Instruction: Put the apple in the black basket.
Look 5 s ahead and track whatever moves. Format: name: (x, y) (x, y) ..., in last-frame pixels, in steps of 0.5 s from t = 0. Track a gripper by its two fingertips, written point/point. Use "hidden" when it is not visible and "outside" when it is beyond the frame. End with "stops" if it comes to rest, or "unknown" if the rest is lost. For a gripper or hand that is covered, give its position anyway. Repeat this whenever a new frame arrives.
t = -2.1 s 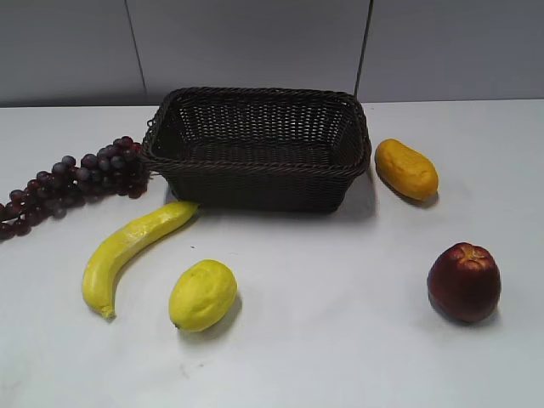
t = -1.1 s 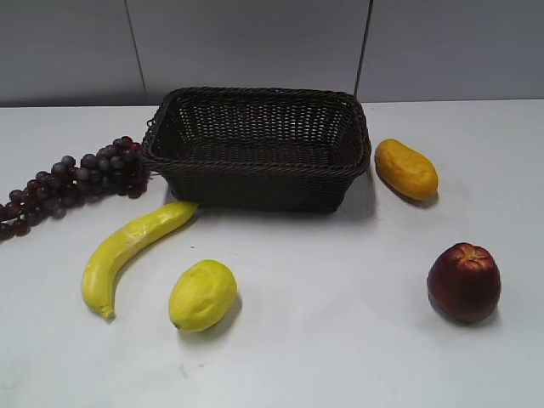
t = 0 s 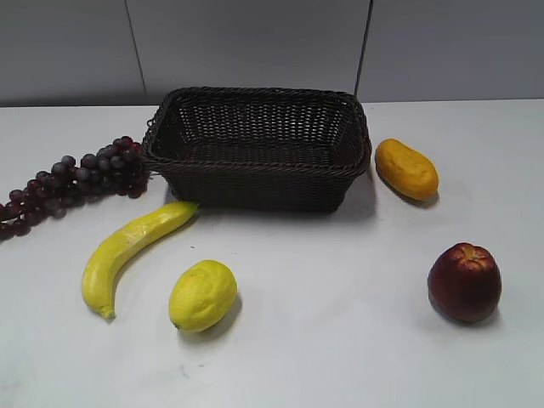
dark red apple: (464, 282) (464, 282) (464, 282) (464, 285) (464, 285) (455, 194) (368, 130) (289, 104) (286, 137) (285, 139) (281, 139)
robot's right gripper: outside (486, 230)/(540, 236) (457, 261)/(510, 253) (443, 278)/(495, 272) (442, 279)/(492, 273) (443, 217)/(493, 209) (361, 80)/(406, 81) (265, 99)/(302, 92) (270, 137)/(304, 127) (270, 139)/(304, 130) (262, 133)/(301, 124)

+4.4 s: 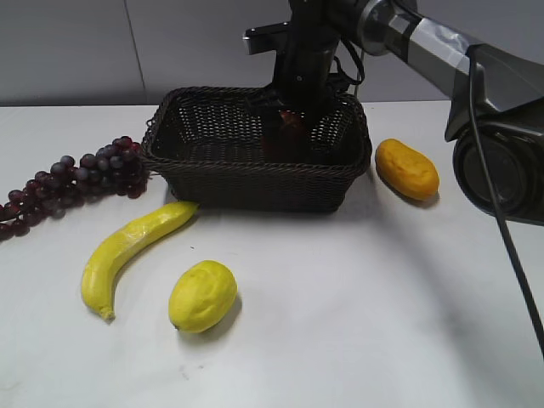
robot's right gripper: (271, 139)/(305, 130) (263, 138)/(301, 129) (261, 63)/(304, 58) (318, 62)/(367, 53) (441, 99)/(496, 92) outside outside outside outside outside outside

